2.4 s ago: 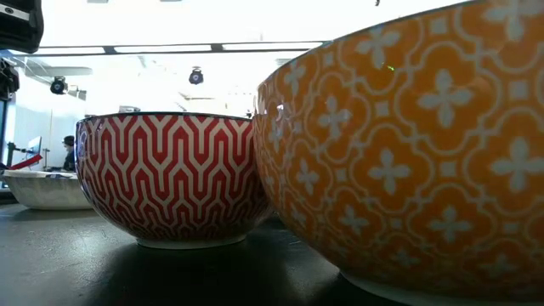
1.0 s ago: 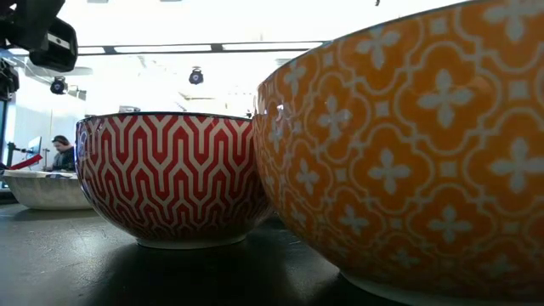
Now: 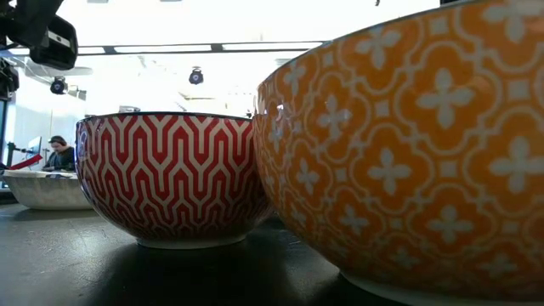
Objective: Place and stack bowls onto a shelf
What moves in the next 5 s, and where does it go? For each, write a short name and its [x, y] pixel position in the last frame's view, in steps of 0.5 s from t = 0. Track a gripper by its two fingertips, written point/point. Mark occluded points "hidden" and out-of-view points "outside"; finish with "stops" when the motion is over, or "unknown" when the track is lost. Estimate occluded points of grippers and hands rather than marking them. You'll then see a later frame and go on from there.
right gripper: outside outside outside outside outside outside outside [400, 85]/[412, 85] outside outside [374, 119]/[384, 119]

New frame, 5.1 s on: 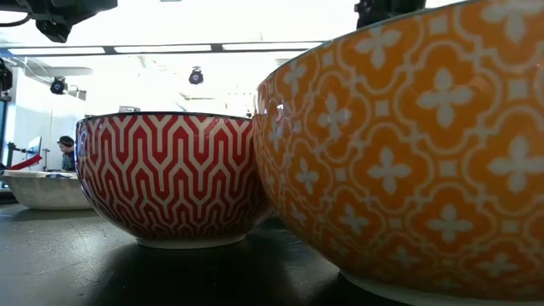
left gripper: [117, 6]/[115, 0] [117, 6]/[115, 0] [117, 6]/[115, 0] [117, 6]/[115, 0] [117, 7]/[115, 0] [117, 7]/[115, 0] [117, 8]/[115, 0] [118, 17]/[118, 6] [115, 46]/[118, 36] [107, 88]/[115, 81] [100, 130]/[112, 127]
right gripper: [374, 119]/[384, 119] [378, 162]/[388, 162] [374, 178]/[384, 178] [370, 178]/[387, 178] [366, 178]/[390, 178] [361, 178]/[393, 178] [345, 111]/[379, 108] [337, 41]/[377, 34] [339, 13]/[377, 4] [346, 15]/[377, 5] [352, 17]/[377, 5]

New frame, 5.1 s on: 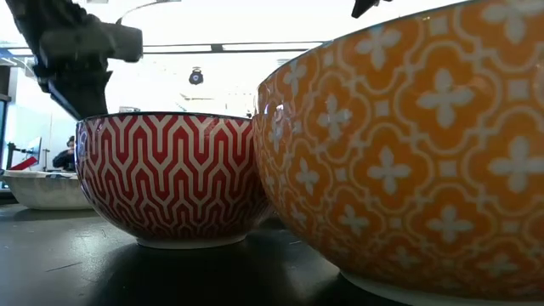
white paper bowl: [65, 190] [65, 190] [64, 190] [63, 190] [62, 190] [102, 150] [152, 100] [202, 50] [236, 26] [239, 26] [247, 22]
left gripper: [99, 139]/[111, 136] [73, 177]/[89, 173] [75, 178]/[91, 174] [77, 187]/[93, 178] [79, 195]/[95, 182] [110, 151]/[124, 137] [148, 95]/[159, 81] [187, 38]/[195, 24] [213, 13]/[220, 1] [214, 16]/[221, 2] [218, 14]/[225, 1]
right gripper: [354, 17]/[377, 5] [354, 20]/[377, 5] [354, 20]/[377, 5] [355, 21]/[377, 5] [356, 22]/[377, 5] [349, 18]/[368, 4] [340, 13]/[356, 2] [332, 8]/[344, 0] [322, 4]/[332, 0] [316, 3]/[324, 0] outside

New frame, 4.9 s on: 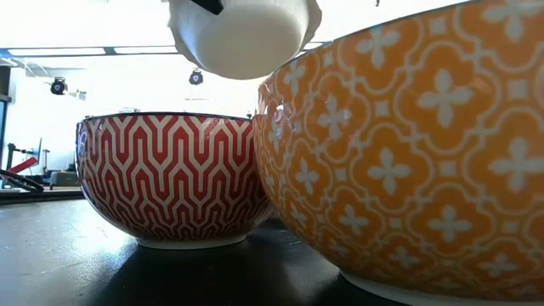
white paper bowl: [245, 23] [255, 19] [267, 13] [286, 4] [306, 5] [332, 18] [358, 32] [374, 41] hidden hidden hidden
left gripper: [218, 14]/[225, 1] outside outside outside outside outside outside outside outside outside [257, 2]/[261, 1]
right gripper: outside outside outside outside outside outside outside [383, 54]/[392, 56] [387, 106]/[396, 106] [387, 142]/[396, 142] [387, 174]/[396, 174]

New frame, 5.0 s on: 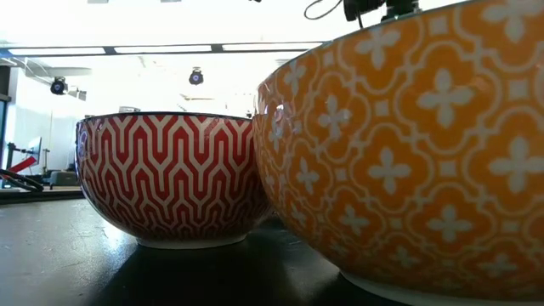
left gripper: [257, 2]/[261, 1] [256, 3]/[260, 2] [250, 11]/[254, 7] [248, 13]/[252, 9] [192, 49]/[194, 46] [79, 89]/[77, 84] outside outside outside [0, 178]/[0, 168] [0, 187]/[0, 174]
right gripper: [387, 174]/[396, 174] [382, 178]/[401, 178] [378, 162]/[410, 162] [374, 128]/[408, 128] [366, 103]/[399, 103] [360, 87]/[390, 87] [353, 78]/[383, 78] stops

